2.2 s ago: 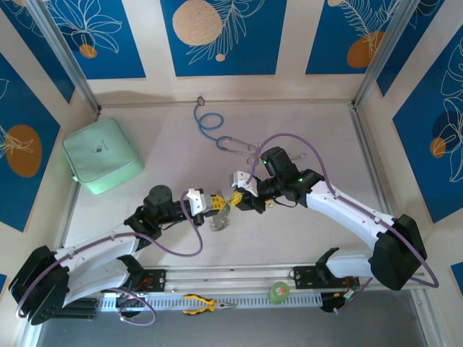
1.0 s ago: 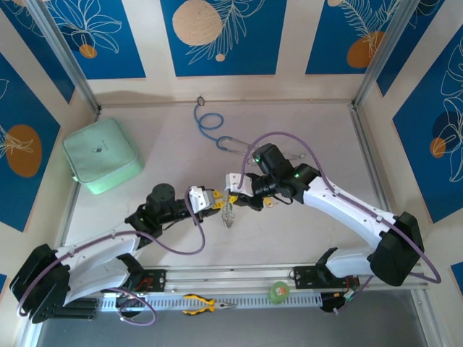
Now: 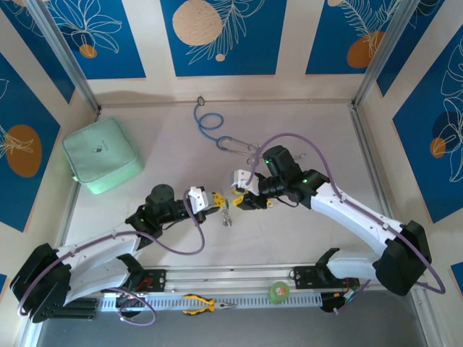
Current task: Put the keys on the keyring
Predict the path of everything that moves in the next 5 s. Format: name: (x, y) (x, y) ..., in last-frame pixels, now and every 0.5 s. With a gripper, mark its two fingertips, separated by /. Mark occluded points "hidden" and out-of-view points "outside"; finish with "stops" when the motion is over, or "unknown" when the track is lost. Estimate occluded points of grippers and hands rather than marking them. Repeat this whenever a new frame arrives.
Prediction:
robot's right gripper: (237, 196)/(238, 187) (231, 194)/(232, 190) (234, 193)/(234, 193) (234, 195)/(234, 195) (234, 195)/(235, 187) (236, 195)/(236, 191) (234, 196)/(234, 196) (234, 195)/(236, 188) (232, 193)/(232, 193) stops

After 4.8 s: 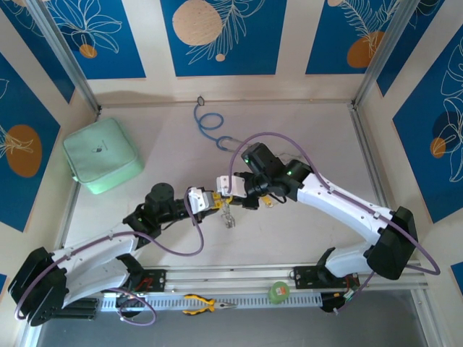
robot's right gripper: (233, 192)/(233, 192) (236, 192)/(237, 184) (233, 194)/(233, 186) (232, 191)/(232, 191) (234, 192)/(234, 192) (234, 195)/(234, 195) (239, 194)/(239, 184) (237, 193)/(237, 193) (235, 197)/(235, 191) (241, 199)/(242, 189) (234, 202)/(235, 195)

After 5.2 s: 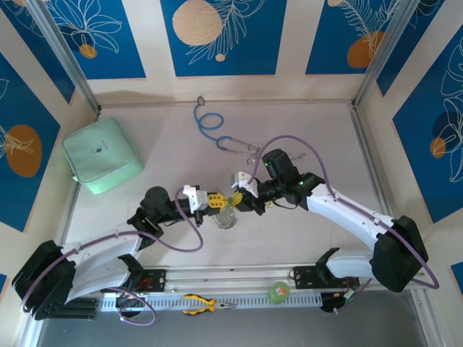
large metal keyring holder: (225, 210) (225, 209) (231, 211) (206, 210) (191, 212) (193, 214) stops
key with green tag: (233, 200) (232, 198) (233, 199) (210, 198) (211, 203) (220, 210) (225, 212) (226, 212) (226, 212) (226, 212) hidden
robot's left gripper: (228, 201)/(228, 202) (227, 203)/(227, 204) (223, 194)/(228, 209) (166, 166)/(193, 178) (132, 176)/(163, 174) (150, 175)/(179, 177) (168, 171)/(195, 178) (186, 180)/(210, 190) (182, 196)/(206, 199) (176, 203)/(201, 202) (165, 203)/(190, 198)
robot's right gripper: (234, 198)/(234, 196) (237, 195)/(237, 194) (238, 195)/(238, 195) (210, 191)/(210, 191) (204, 196)/(204, 196) (236, 204)/(236, 200) (241, 197)/(245, 186) (251, 174)/(252, 173) (235, 198)/(240, 197) (222, 209)/(228, 205) (221, 212)/(227, 208)

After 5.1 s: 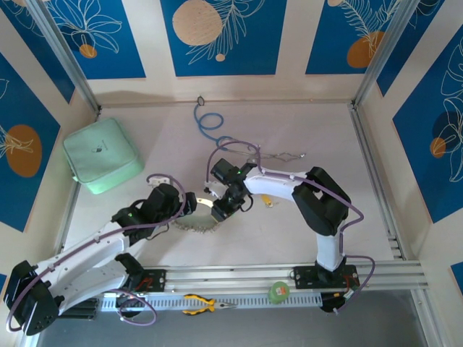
large metal keyring holder: (195, 215) (195, 215) (195, 215) (194, 214) (194, 212) (198, 210) (207, 214) (216, 219) (218, 220) (216, 219) (213, 214)
key with green tag: hidden hidden hidden hidden (223, 212) (217, 210) (217, 210) (218, 211) (218, 211) (214, 208) (212, 203)
robot's left gripper: (164, 203)/(189, 198) (163, 202)/(188, 197) (163, 202)/(188, 197) (163, 202)/(188, 197) (169, 188)/(191, 192) (192, 194)/(197, 203) (204, 206)/(206, 211) (209, 206)/(210, 211) (212, 208)/(213, 211) (210, 207)/(210, 208) (208, 203)/(208, 204)
robot's right gripper: (222, 213)/(227, 209) (224, 215)/(229, 211) (224, 215)/(226, 214) (225, 214)/(225, 214) (221, 202)/(221, 202) (215, 199)/(215, 199) (215, 198)/(215, 198) (216, 200)/(216, 199) (215, 201)/(215, 200) (223, 199)/(223, 192) (242, 175)/(249, 164)

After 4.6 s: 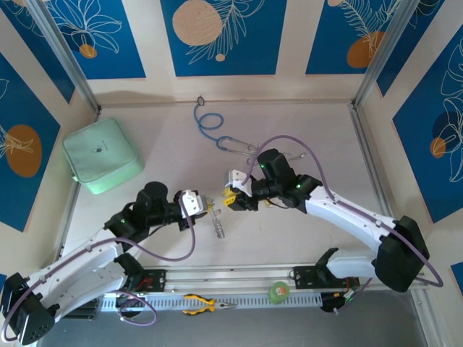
key with green tag: (213, 207) (212, 202) (213, 202) (215, 203) (216, 204) (220, 207) stops
robot's left gripper: (209, 206)/(209, 207) (208, 204)/(208, 204) (210, 203)/(210, 204) (212, 203)/(212, 204) (212, 201)/(213, 205) (206, 195)/(211, 209) (216, 201)/(218, 210) (218, 206)/(219, 213) (219, 209)/(219, 209) (216, 206)/(216, 207) (214, 208)/(214, 208)
robot's right gripper: (226, 195)/(228, 188) (240, 178)/(246, 167) (227, 203)/(228, 192) (222, 198)/(223, 191) (221, 195)/(221, 194) (229, 196)/(229, 196) (225, 201)/(225, 201) (225, 200)/(225, 200) (224, 200)/(224, 200) (228, 198)/(229, 189) (224, 201)/(224, 194)

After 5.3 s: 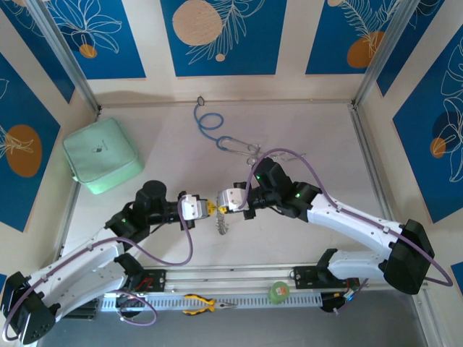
large metal keyring holder: (221, 216) (216, 220) (216, 215) (216, 214) (214, 213) (212, 212) (212, 203) (208, 193) (210, 197) (215, 207) (215, 208)
key with green tag: (221, 207) (220, 207) (220, 206) (219, 204) (217, 203) (215, 202) (214, 193) (210, 189) (210, 192) (213, 198) (215, 196)
robot's left gripper: (214, 208)/(214, 208) (211, 202)/(213, 209) (214, 205)/(215, 208) (215, 207)/(215, 207) (211, 203)/(211, 204) (210, 205)/(210, 206) (206, 189)/(206, 190) (205, 186)/(205, 187) (209, 194)/(209, 194) (213, 200)/(213, 201) (213, 200)/(213, 201)
robot's right gripper: (223, 198)/(223, 198) (220, 198)/(220, 198) (219, 198)/(219, 198) (220, 201)/(221, 192) (227, 200)/(228, 190) (225, 200)/(226, 191) (231, 186)/(234, 179) (242, 173)/(246, 169) (242, 177)/(246, 173) (236, 202)/(238, 195) (251, 182)/(252, 181)

